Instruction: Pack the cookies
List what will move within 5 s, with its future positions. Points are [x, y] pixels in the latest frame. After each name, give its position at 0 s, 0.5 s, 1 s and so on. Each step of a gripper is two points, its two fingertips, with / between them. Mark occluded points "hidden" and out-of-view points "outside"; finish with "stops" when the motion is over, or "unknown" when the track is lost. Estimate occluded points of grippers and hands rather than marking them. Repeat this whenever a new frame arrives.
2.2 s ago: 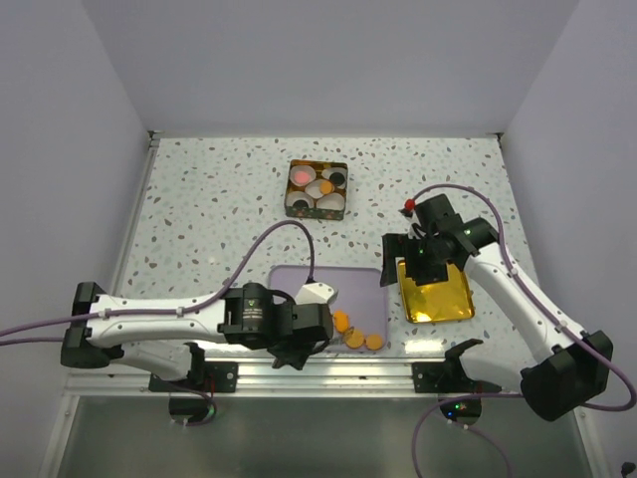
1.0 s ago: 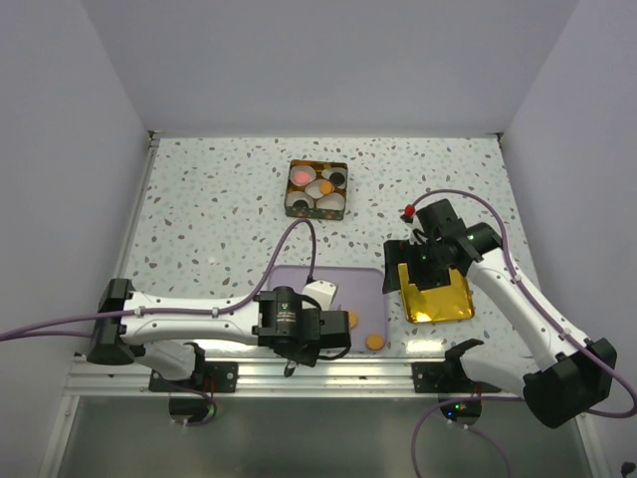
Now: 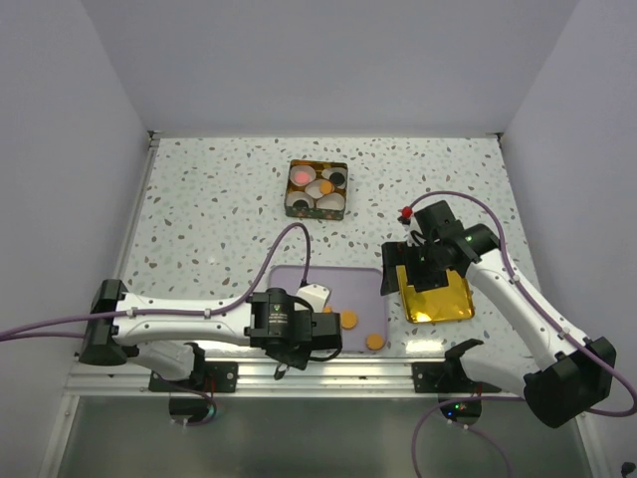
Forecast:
orange fish-shaped cookie: [326, 317] [322, 280] [321, 217] [328, 191] [335, 192] [333, 196] stops
metal tongs: [304, 344] [302, 300] [304, 235] [312, 206] [320, 201] [317, 200] [292, 194] [245, 212] [242, 227] [247, 240] [247, 242]
robot's left gripper: [285, 355]/[299, 360] [289, 321]/[302, 325] [287, 243]/[300, 246] [296, 217]/[308, 220] [308, 209]/[320, 213] [305, 209]/[320, 214] [276, 200]/[295, 204] [224, 231]/[242, 231] [227, 239]/[246, 239] [229, 254]/[252, 253] [228, 243]/[253, 242]
robot's right gripper: [382, 292]/[415, 289] [383, 292]/[416, 290] [390, 295]/[425, 292] [397, 298]/[432, 295] [399, 299]/[434, 297] [399, 299]/[435, 297] [396, 296]/[432, 295] [392, 294]/[427, 293] [391, 294]/[427, 293] [391, 292]/[427, 294] [392, 288]/[423, 290]

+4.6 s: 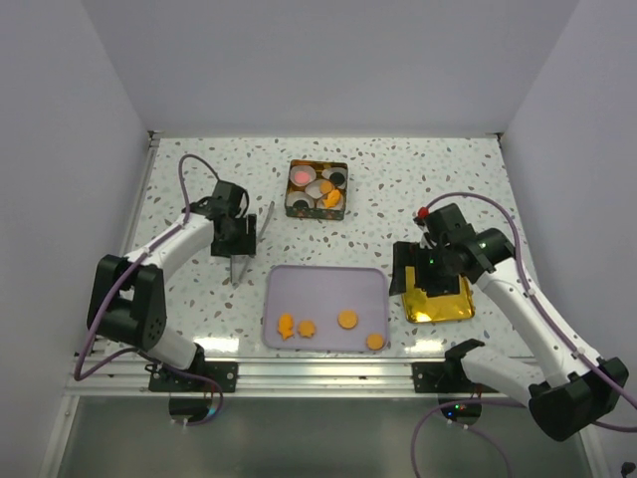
green tin lid with gold inside: [436, 291] [436, 291] [436, 291] [427, 270] [354, 173] [314, 132] [301, 123] [295, 125] [289, 126] [280, 125] [274, 131]
robot's left gripper: [229, 256]/[252, 255] [228, 227]/[253, 226] [217, 222]/[244, 221] [213, 227]/[241, 225] [223, 181]/[252, 176] [235, 166]/[247, 151] [242, 151]/[241, 143] [242, 146]/[238, 142] [256, 148]/[252, 143] [258, 149]/[251, 144] [245, 139]/[240, 138]
robot's right gripper: [391, 292]/[426, 294] [395, 286]/[418, 288] [399, 294]/[407, 294] [403, 284]/[404, 284] [345, 162]/[345, 162] [322, 125]/[321, 125] [332, 117]/[332, 118] [321, 123]/[321, 123] [314, 119]/[314, 120] [310, 120]/[310, 121] [310, 126]/[308, 127]

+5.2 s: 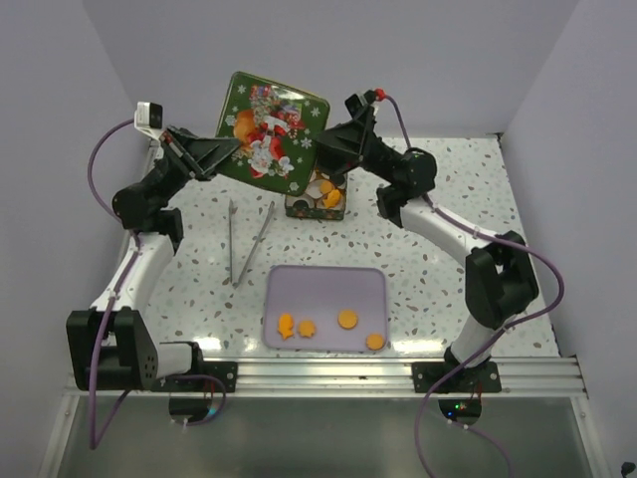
green tin lid with gold inside: [272, 133] [274, 144] [281, 146] [303, 142] [308, 150] [307, 167] [307, 168] [311, 177] [318, 179] [322, 182] [322, 182]
robot's left gripper: [241, 139]/[238, 139] [247, 143]/[245, 142] [252, 160]/[249, 147] [253, 194]/[260, 174] [242, 189]/[258, 171] [252, 179]/[268, 163] [274, 185]/[289, 171] [281, 186]/[294, 174] [288, 188]/[301, 176] [292, 185]/[307, 175] [292, 193]/[308, 183]
robot's right gripper: [312, 138]/[296, 150] [300, 163]/[297, 167] [286, 156]/[287, 159] [303, 149]/[304, 152] [325, 141]/[325, 144] [323, 162]/[323, 164] [323, 162]/[323, 165] [325, 172]/[325, 175] [334, 176]/[336, 183] [340, 179]/[344, 188] [345, 181]/[351, 191]

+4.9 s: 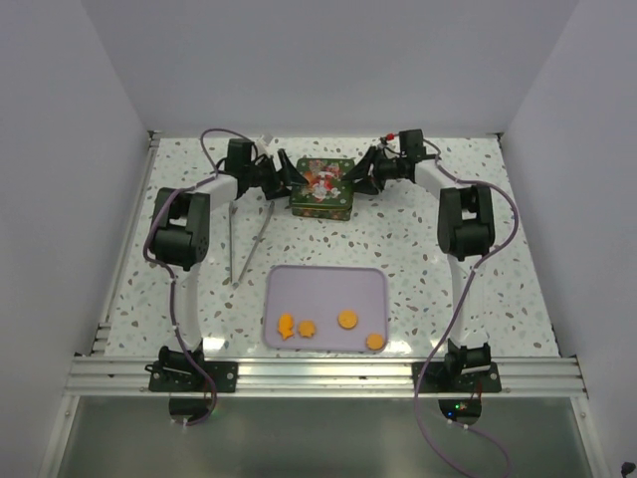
robot's left gripper: [292, 193]/[308, 183] [293, 189]/[308, 179] [294, 189]/[311, 179] [293, 187]/[312, 177] [288, 187]/[310, 179] [288, 190]/[310, 182] [287, 191]/[310, 184] [287, 191]/[311, 186] [287, 192]/[311, 186] [287, 190]/[311, 184] [273, 186]/[298, 179]
robot's right gripper: [343, 180]/[349, 190] [362, 189]/[369, 199] [360, 200]/[361, 202] [351, 203]/[352, 204] [346, 205]/[347, 206] [356, 210]/[357, 210] [364, 181]/[364, 182] [332, 179]/[332, 179] [338, 200]/[338, 201] [335, 188]/[339, 194] [331, 163]/[337, 172]

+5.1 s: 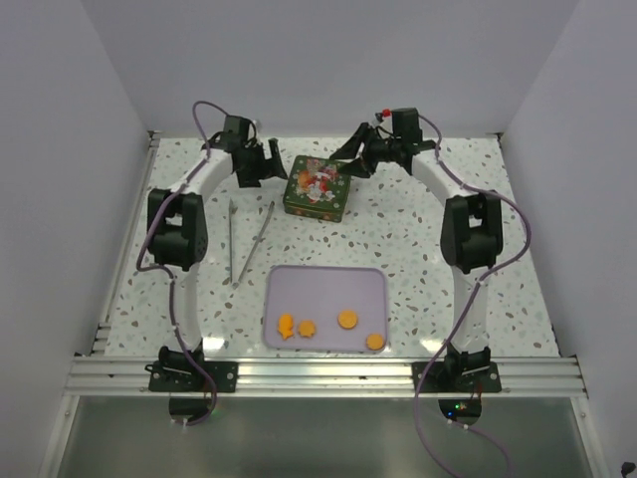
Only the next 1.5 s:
robot's left gripper: [261, 185]/[286, 177] [200, 174]/[233, 162] [161, 230]/[196, 218] [183, 232]/[216, 228]
robot's right gripper: [330, 159]/[339, 171] [336, 166]/[359, 169] [391, 223]/[422, 222] [392, 227]/[423, 227]

